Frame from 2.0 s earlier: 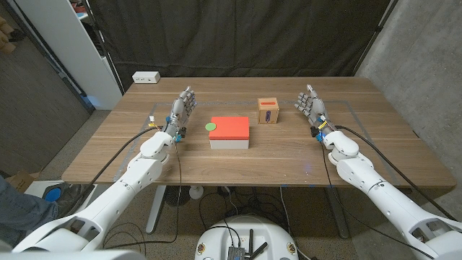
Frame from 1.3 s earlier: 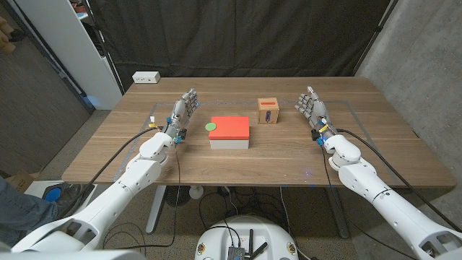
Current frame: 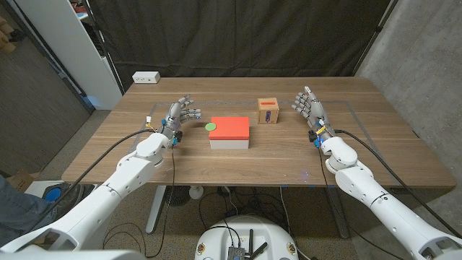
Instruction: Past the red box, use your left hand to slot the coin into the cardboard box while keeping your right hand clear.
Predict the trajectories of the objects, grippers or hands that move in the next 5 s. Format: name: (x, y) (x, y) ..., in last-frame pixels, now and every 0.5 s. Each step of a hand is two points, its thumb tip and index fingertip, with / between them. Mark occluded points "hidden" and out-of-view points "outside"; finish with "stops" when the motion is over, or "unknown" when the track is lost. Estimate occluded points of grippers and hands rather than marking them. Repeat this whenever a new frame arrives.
left robot hand: (188, 95)/(193, 101) (187, 98)/(191, 104) (188, 103)/(192, 108) (187, 109)/(192, 113) (186, 115)/(190, 116) (185, 118)/(188, 120) (186, 119)/(188, 122) (186, 120)/(188, 124) (188, 121)/(190, 126) (193, 126)/(192, 121) (198, 128)/(198, 122)
right robot hand: (306, 87)/(299, 93) (304, 88)/(298, 94) (303, 90)/(297, 96) (302, 90)/(295, 97) (299, 91)/(293, 97) (299, 93)/(293, 99) (301, 94)/(295, 100) (306, 92)/(298, 99) (309, 91)/(300, 97) (312, 91)/(302, 97) (314, 92)/(305, 98)

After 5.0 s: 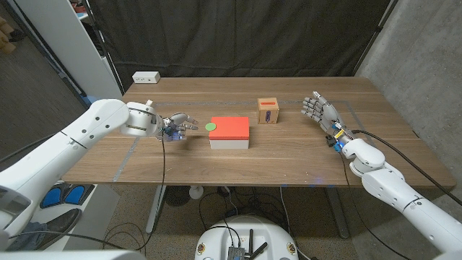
green coin: (211, 126) (211, 126) (211, 126) (211, 126) (212, 127) (211, 127) (209, 129) (207, 127) (207, 120) (207, 112) (207, 105)
left robot hand: (198, 128)/(198, 122) (203, 129)/(202, 122) (207, 129)/(209, 125) (209, 129)/(211, 126) (209, 129)/(212, 126) (209, 129)/(211, 126) (206, 131)/(209, 128) (205, 129)/(207, 126) (205, 120)/(207, 119) (205, 112)/(207, 111) (206, 103)/(206, 104)
right robot hand: (314, 92)/(305, 98) (316, 92)/(308, 99) (319, 93)/(310, 100) (321, 95)/(311, 100) (323, 96)/(313, 102) (322, 97)/(313, 102) (319, 95)/(309, 101) (319, 95)/(310, 100) (322, 95)/(312, 100) (324, 95)/(314, 100) (327, 95)/(316, 100)

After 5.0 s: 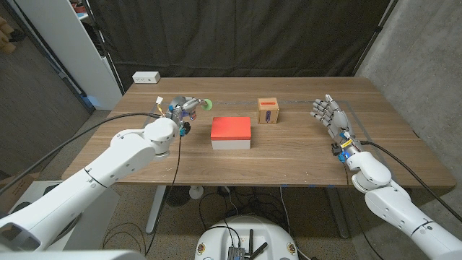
green coin: (207, 105) (212, 93) (219, 87) (228, 85) (236, 84) (242, 84) (246, 84) (250, 85) (254, 87) (258, 90) (262, 92)
left robot hand: (206, 103)/(206, 104) (209, 92)/(211, 92) (217, 85)/(218, 85) (224, 84)/(227, 83) (233, 83)/(235, 82) (241, 83)/(241, 80) (247, 83)/(245, 80) (253, 83)/(250, 80) (258, 86)/(255, 83) (263, 89)/(259, 85) (265, 91)/(262, 87)

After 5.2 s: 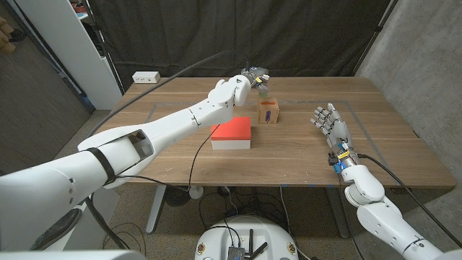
green coin: (263, 93) (264, 95) (266, 96) (267, 98) (268, 99) (268, 100) (268, 101) (269, 102) (269, 103) hidden hidden
left robot hand: (266, 92)/(263, 88) (268, 93)/(265, 90) (269, 95)/(266, 91) (270, 97)/(268, 93) (270, 99)/(269, 95) (270, 100)/(269, 96) stops

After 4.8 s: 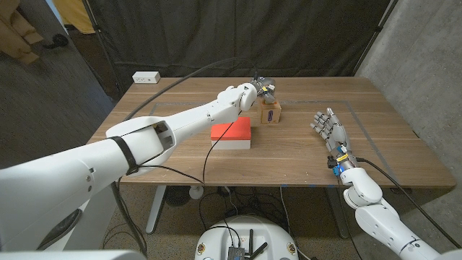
left robot hand: (272, 102)/(271, 98) (272, 102)/(271, 97) (272, 101)/(271, 96) (272, 100)/(271, 95) (274, 97)/(272, 89) (272, 91)/(271, 82) (266, 91)/(264, 82) (255, 95)/(254, 86) (242, 101)/(241, 89) (235, 102)/(230, 89) (223, 104)/(219, 94)
right robot hand: (328, 108)/(318, 112) (328, 108)/(317, 112) (327, 108)/(317, 112) (326, 108)/(316, 112) (326, 108)/(316, 111) (325, 106)/(316, 110) (322, 106)/(312, 109) (317, 104)/(308, 108) (311, 103)/(303, 106) stops

